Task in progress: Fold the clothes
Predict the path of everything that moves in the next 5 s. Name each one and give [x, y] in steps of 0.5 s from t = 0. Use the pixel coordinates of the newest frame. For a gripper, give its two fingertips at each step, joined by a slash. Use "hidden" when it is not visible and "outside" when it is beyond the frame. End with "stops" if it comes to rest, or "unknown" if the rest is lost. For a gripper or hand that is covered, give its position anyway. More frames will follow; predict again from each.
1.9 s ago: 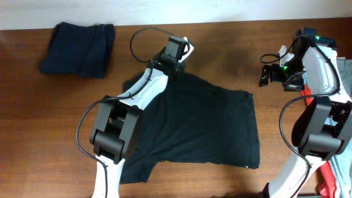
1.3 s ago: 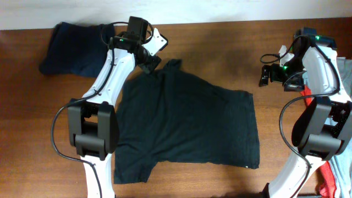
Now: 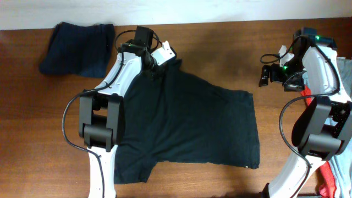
robot's left gripper: [159, 66]/[164, 73] [162, 66]/[168, 74] [163, 67]/[167, 73] [164, 70]/[164, 70] [160, 53]/[160, 53] [152, 40]/[152, 40] [150, 46]/[152, 48] [128, 43]/[135, 46] [134, 68]/[138, 69] [138, 79]/[140, 79] [125, 83]/[128, 83]

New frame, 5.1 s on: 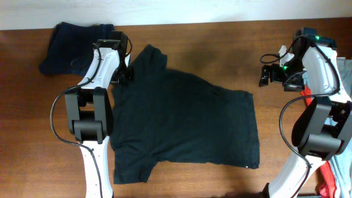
robot's left gripper: [123, 84]/[125, 84] [126, 69]/[129, 69] [111, 49]/[136, 48] stops
robot's right gripper: [260, 85]/[284, 90] [260, 85]/[284, 90] [260, 85]/[284, 90] [250, 92]/[268, 96] [240, 100]/[240, 100] [234, 107]/[234, 107] [233, 95]/[234, 95] [235, 82]/[239, 82] [239, 67]/[255, 66] [258, 74]/[270, 77] [246, 82]/[256, 85]

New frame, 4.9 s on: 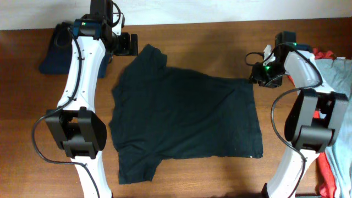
robot's left gripper: [111, 49]/[136, 48] [110, 49]/[136, 48] [110, 49]/[136, 48] [111, 49]/[136, 48] [110, 49]/[136, 48] [110, 49]/[136, 48] [110, 68]/[136, 65] [94, 69]/[125, 63] [106, 111]/[134, 104] [108, 121]/[135, 114] [109, 120]/[135, 112]
robot's right gripper: [248, 82]/[259, 84] [246, 82]/[255, 84] [246, 85]/[251, 86] [247, 75]/[247, 75] [248, 71]/[261, 73] [254, 91]/[264, 94] [274, 106]/[287, 109] [254, 133]/[271, 140] [260, 131]/[275, 140] [260, 138]/[271, 147] [258, 140]/[269, 148]

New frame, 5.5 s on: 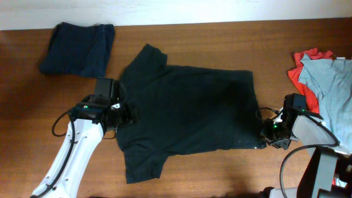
black T-shirt: [181, 111] [181, 111] [181, 111] [181, 111] [181, 110] [183, 108] [184, 102] [183, 98] [182, 94] [180, 90] [180, 90]
robot's left gripper: [110, 123]/[136, 114] [120, 132]/[139, 125] [120, 161]/[138, 154] [123, 178]/[140, 172] [133, 175]/[133, 175] [133, 142]/[133, 142] [124, 129]/[124, 129] [121, 104]/[121, 104] [126, 88]/[126, 88] [127, 79]/[127, 79] [125, 81]/[128, 81]
robot's right gripper: [261, 138]/[266, 142] [263, 139]/[263, 139] [263, 139]/[263, 139] [263, 138]/[263, 139] [263, 138]/[263, 139] [264, 136]/[264, 137] [267, 127]/[268, 127] [269, 115]/[269, 115] [263, 94]/[263, 95] [258, 93]/[259, 93] [256, 85]/[261, 87]

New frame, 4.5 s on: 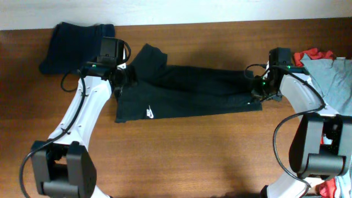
black T-shirt: [180, 90] [180, 90] [180, 90] [180, 90] [180, 91] [179, 96] [179, 100] stops
robot's left gripper: [127, 79]/[127, 79] [125, 81]/[128, 81] [125, 83]/[125, 83] [132, 100]/[132, 100] [130, 109]/[130, 109] [125, 118]/[125, 118] [116, 124]/[116, 124] [124, 98]/[124, 98] [129, 100]/[129, 100] [130, 114]/[130, 114] [131, 115]/[131, 115]
robot's right gripper: [258, 93]/[259, 93] [256, 85]/[261, 87] [258, 87]/[265, 88] [252, 97]/[252, 97] [249, 102]/[249, 102] [251, 124]/[251, 124] [253, 130]/[253, 130] [236, 115]/[236, 115] [211, 122]/[211, 122] [208, 118]/[208, 117] [210, 107]/[210, 107]

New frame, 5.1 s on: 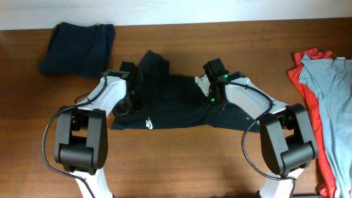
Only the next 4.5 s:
robot's left gripper: [130, 115]/[130, 115] [127, 115]/[127, 115] [151, 100]/[151, 100] [150, 111]/[150, 111] [143, 115]/[143, 115] [141, 116]/[141, 116] [133, 116]/[133, 116] stops
robot's right gripper: [211, 104]/[211, 104] [215, 103]/[215, 103] [203, 104]/[203, 104] [200, 112]/[200, 112] [202, 108]/[202, 108] [205, 99]/[206, 98] [234, 110]/[234, 110] [235, 126]/[236, 126] [232, 120]/[233, 120] [241, 117]/[244, 117]

